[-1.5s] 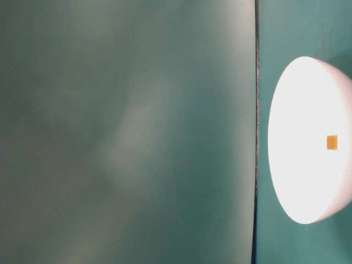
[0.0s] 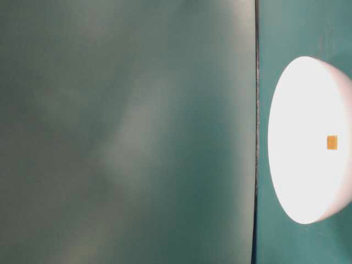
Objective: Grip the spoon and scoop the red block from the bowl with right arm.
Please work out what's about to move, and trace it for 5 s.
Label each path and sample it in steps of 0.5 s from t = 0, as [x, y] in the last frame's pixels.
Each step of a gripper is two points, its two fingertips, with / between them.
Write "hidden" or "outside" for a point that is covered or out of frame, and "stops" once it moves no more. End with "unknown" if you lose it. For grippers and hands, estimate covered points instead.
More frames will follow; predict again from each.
red plastic spoon: hidden hidden hidden hidden [273, 31] [281, 42] [294, 60] [307, 78] [310, 107] [305, 105] [302, 92]
robot's right gripper: outside outside outside outside outside [183, 12]/[199, 15] [223, 55]/[228, 53] [274, 58]/[272, 55] [275, 109]/[272, 101] [259, 115]/[257, 108] [270, 60]/[267, 61]

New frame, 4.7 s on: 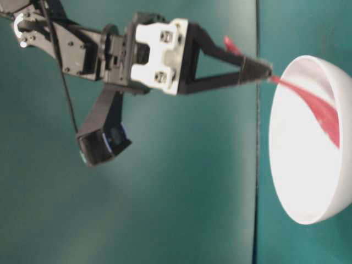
red plastic spoon: [301, 94] [302, 91] [303, 91] [305, 101] [307, 111] [300, 138] [297, 154] [261, 118] [178, 89] [131, 88] [134, 91]
small red-orange block: hidden hidden [338, 146] [331, 156] [323, 166] [316, 190] [313, 198] [272, 162] [179, 129] [131, 128] [134, 131]
white bowl: [313, 140] [313, 140] [313, 140] [313, 140] [313, 140] [313, 144] [312, 149] [314, 141] stops
robot's right gripper: [265, 81]/[263, 79] [271, 57]/[268, 58] [270, 72]/[267, 71] [281, 72]/[277, 71] [279, 94]/[273, 91] [272, 118]/[269, 109] [270, 135]/[269, 125] [263, 88]/[262, 83] [115, 44]/[134, 48] [99, 51]/[120, 55] [101, 52]/[121, 55]

